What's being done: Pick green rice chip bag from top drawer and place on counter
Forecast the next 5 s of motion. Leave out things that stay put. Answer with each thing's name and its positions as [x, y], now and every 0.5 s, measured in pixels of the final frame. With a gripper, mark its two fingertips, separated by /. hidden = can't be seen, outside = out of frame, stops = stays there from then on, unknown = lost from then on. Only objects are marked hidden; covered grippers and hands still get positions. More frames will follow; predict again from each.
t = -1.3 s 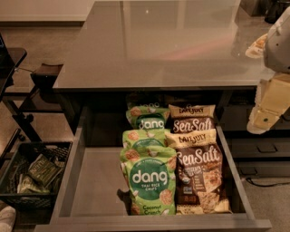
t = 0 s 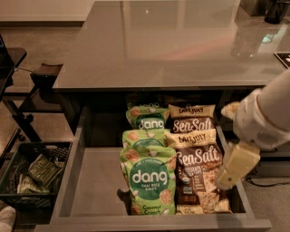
robot gripper: [222, 187]/[223, 112] [221, 190]/[222, 116] [203, 201]/[205, 124] [181, 210]/[184, 130] [171, 207]/[170, 130] [161, 204]/[156, 131] [155, 201]/[147, 132] [151, 200]/[140, 134] [149, 198]/[137, 135] [150, 198]/[138, 137] [153, 198]/[137, 140]

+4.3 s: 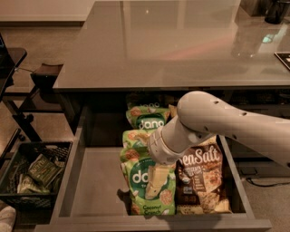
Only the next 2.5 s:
green rice chip bag: [150, 181] [150, 181] [150, 182] [150, 184] [150, 187] [148, 183]
robot gripper: [150, 198]/[138, 135] [152, 198]/[137, 139] [149, 193]/[137, 146] [144, 187]/[138, 152] [143, 183]/[138, 158] [139, 176]/[135, 157]

